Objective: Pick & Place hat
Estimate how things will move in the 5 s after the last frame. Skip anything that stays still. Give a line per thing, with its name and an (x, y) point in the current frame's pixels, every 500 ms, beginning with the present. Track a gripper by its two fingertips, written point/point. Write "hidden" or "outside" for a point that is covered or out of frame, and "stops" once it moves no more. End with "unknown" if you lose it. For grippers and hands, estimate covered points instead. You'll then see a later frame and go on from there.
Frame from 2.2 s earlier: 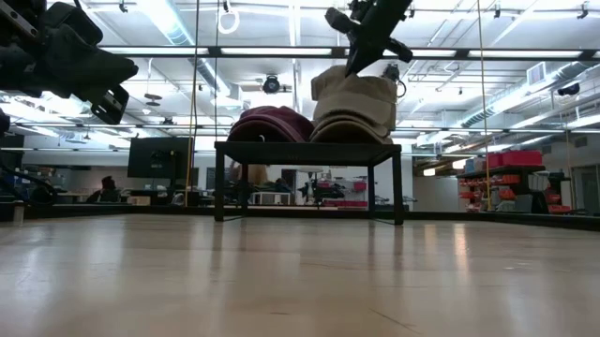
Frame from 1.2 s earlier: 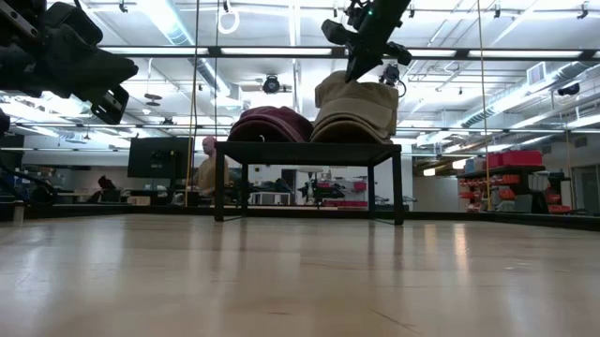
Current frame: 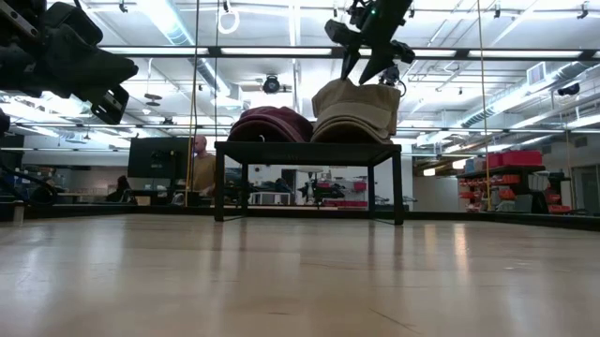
robot's right gripper: (341, 78)/(358, 83) (345, 48)/(364, 55) (348, 18)/(359, 27) (319, 10)/(321, 15) outside (367, 18)/(367, 19) (415, 72)/(415, 72) (439, 105)/(439, 105) (450, 114)/(450, 114) (455, 96)/(455, 96) (467, 91)/(467, 91)

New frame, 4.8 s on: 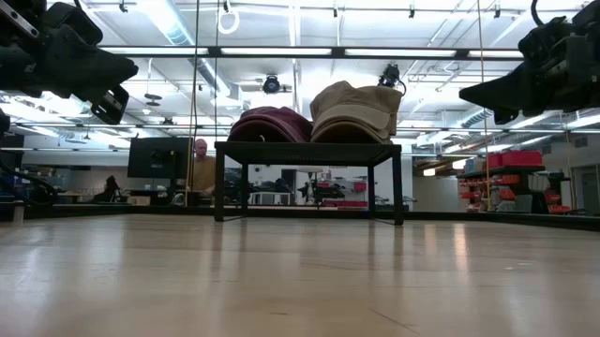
robot's left gripper: (137, 71)/(133, 66) (137, 71)/(133, 66) (137, 71)/(133, 66) (137, 71)/(133, 66) (137, 71)/(133, 66) (137, 71)/(133, 67) (144, 79)/(140, 76) (150, 83)/(147, 80) stops
robot's right gripper: (461, 92)/(461, 92) (470, 87)/(470, 87) (473, 84)/(472, 85) stops

